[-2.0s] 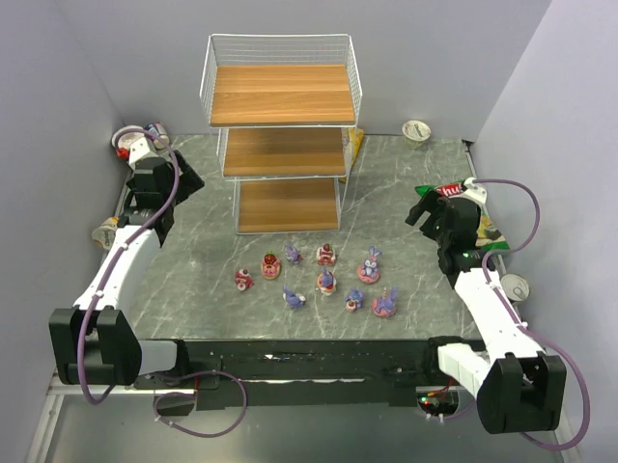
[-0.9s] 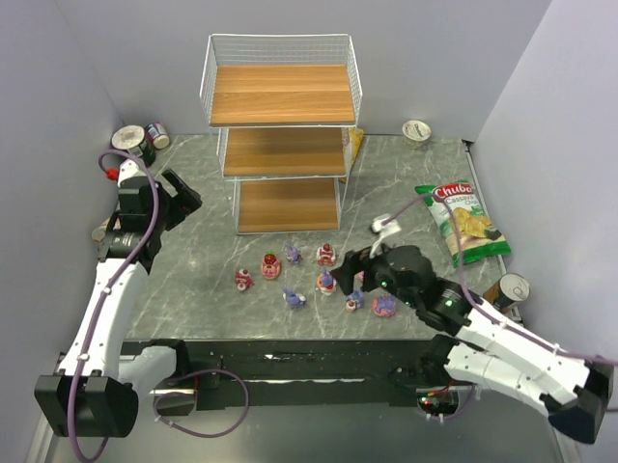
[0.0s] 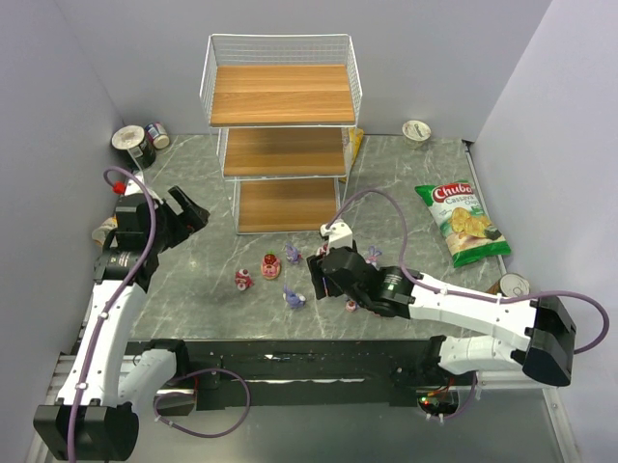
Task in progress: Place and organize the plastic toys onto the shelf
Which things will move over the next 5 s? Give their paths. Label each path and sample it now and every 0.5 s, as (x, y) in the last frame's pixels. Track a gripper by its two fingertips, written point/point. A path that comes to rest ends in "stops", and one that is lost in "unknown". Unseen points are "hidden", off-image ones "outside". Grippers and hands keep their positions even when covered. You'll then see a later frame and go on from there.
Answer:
purple bunny in orange cup: hidden hidden hidden hidden (326, 254) (321, 251) (318, 264) (320, 263) (321, 261) (321, 259) hidden
robot's left gripper: (180, 230)/(207, 213) (181, 229)/(209, 214) (182, 225)/(210, 210) (190, 225)/(217, 213) (224, 230)/(245, 230) (261, 226)/(278, 234) (305, 239)/(317, 257) (311, 247)/(324, 267) (315, 246)/(328, 263) (314, 244)/(330, 265) (317, 252)/(325, 263)
robot's right gripper: (313, 280)/(336, 270) (312, 286)/(333, 278) (319, 280)/(334, 275) (321, 276)/(330, 273) (327, 247)/(336, 243) (319, 241)/(327, 237) (315, 254)/(322, 250) (319, 252)/(326, 248) (320, 252)/(327, 248) stops

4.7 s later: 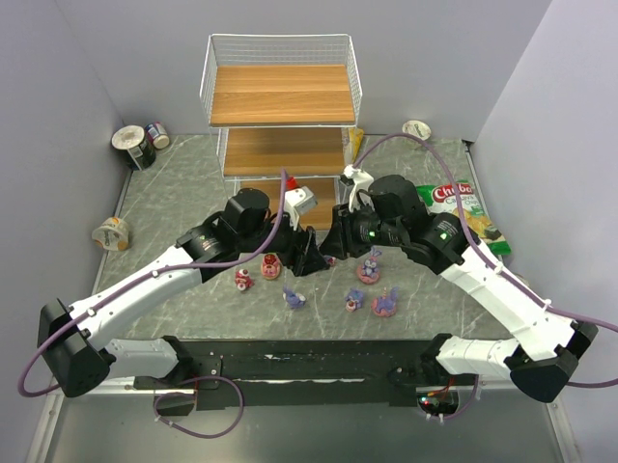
purple bunny in orange cup: (321, 258) hidden hidden hidden (230, 82) (246, 83) (251, 84) (252, 86) (252, 89) stops
robot's left gripper: (315, 247)/(328, 265) (316, 250)/(325, 261) (298, 232)/(312, 240) (232, 124)/(249, 119) (233, 100)/(249, 88) (245, 94)/(260, 84) (251, 93)/(267, 86) (249, 89)/(264, 84) (251, 94)/(267, 90) (251, 99)/(266, 95) (248, 100)/(266, 95)
robot's right gripper: (321, 249)/(328, 246) (320, 247)/(329, 243) (338, 220)/(365, 213) (350, 216)/(379, 215) (355, 222)/(383, 221) (353, 224)/(381, 223) (351, 221)/(379, 218) stops

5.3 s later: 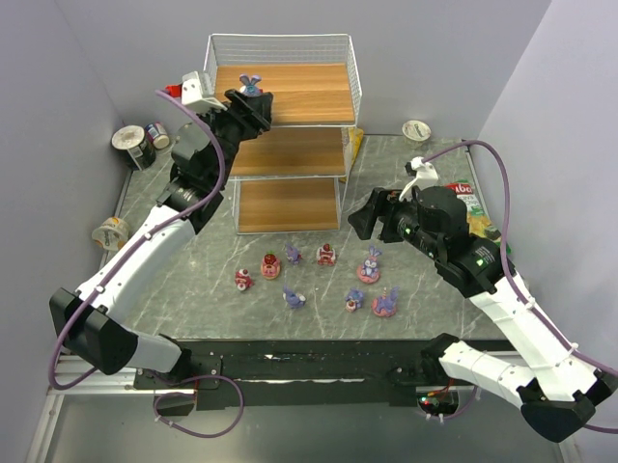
robot's left gripper: (248, 100)/(268, 94) (242, 99)/(274, 92) (229, 107)/(263, 100) (174, 112)/(210, 99) (170, 120)/(204, 104) (185, 118)/(217, 106) (191, 116)/(218, 106) (204, 115)/(223, 108) stops
robot's right gripper: (351, 216)/(379, 215) (349, 216)/(378, 215) (344, 210)/(374, 205) (310, 153)/(337, 141) (262, 97)/(287, 83) (252, 99)/(271, 87) (248, 99)/(267, 88) (250, 96)/(274, 87) (245, 101)/(269, 91) (238, 102)/(259, 94) (237, 100)/(254, 93)

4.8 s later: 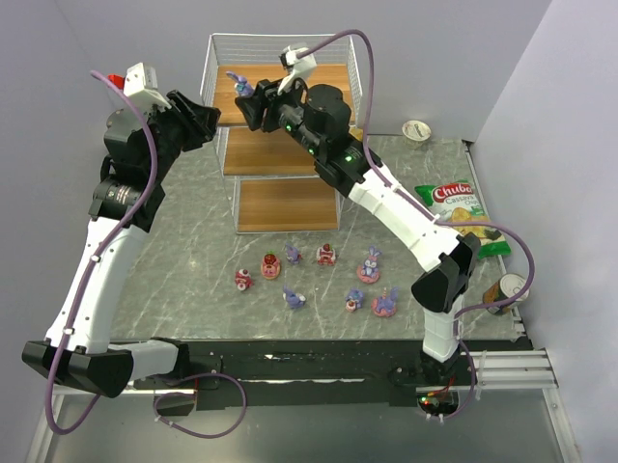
robot's left gripper: (206, 115)/(219, 111) (206, 115)/(220, 111) (206, 115)/(220, 111) (206, 115)/(220, 111) (206, 115)/(221, 111) (205, 116)/(222, 111) (206, 117)/(220, 112) (205, 117)/(220, 113) (200, 124)/(224, 119) (177, 160)/(211, 157) (232, 234)/(258, 231)
robot's right gripper: (237, 100)/(254, 94) (240, 99)/(254, 93) (228, 98)/(238, 93) (227, 97)/(238, 92) (226, 97)/(240, 90) (226, 97)/(247, 86) (231, 102)/(252, 94) (233, 102)/(255, 93) (237, 110)/(263, 96) (268, 209)/(290, 186) (311, 271)/(337, 262)

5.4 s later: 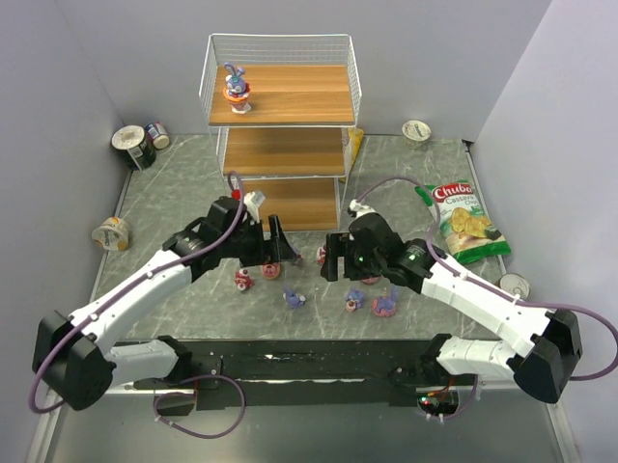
purple bunny with white bottle: (294, 299) (294, 299) (294, 299) (298, 299) (301, 256) (297, 236) (296, 234) (296, 233) (300, 198) (294, 114) (281, 88)
robot's left gripper: (271, 261)/(296, 258) (282, 286)/(301, 279) (282, 294)/(298, 287) (289, 293)/(289, 293) (289, 247)/(289, 247) (282, 225)/(282, 225) (282, 231)/(282, 231) (281, 228)/(281, 229) (232, 197)/(267, 208) (156, 202)/(192, 194) (178, 225)/(215, 216)
robot's right gripper: (323, 272)/(351, 270) (339, 271)/(368, 275) (345, 272)/(373, 277) (347, 271)/(375, 277) (317, 275)/(339, 257) (294, 246)/(313, 214) (286, 246)/(300, 217) (284, 238)/(289, 225) (291, 216)/(299, 205) (285, 107)/(299, 98) (271, 87)/(285, 81)

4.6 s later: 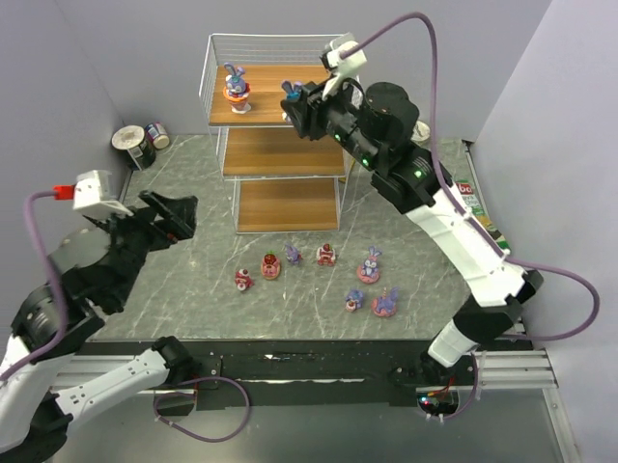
purple bunny with white bottle: (293, 100) (280, 87) (276, 83) (275, 88) (275, 91) (276, 93) (276, 95) stops
robot's left gripper: (158, 205)/(195, 196) (181, 225)/(218, 217) (193, 229)/(229, 221) (194, 230)/(231, 222) stops
robot's right gripper: (282, 101)/(296, 94) (270, 84)/(284, 79) (266, 80)/(281, 77) (266, 86)/(280, 84) (267, 89)/(281, 88) (267, 89)/(285, 89) (266, 89)/(293, 90) (265, 90)/(293, 90) (270, 81)/(296, 81) (292, 95)/(296, 94) (275, 116)/(275, 116)

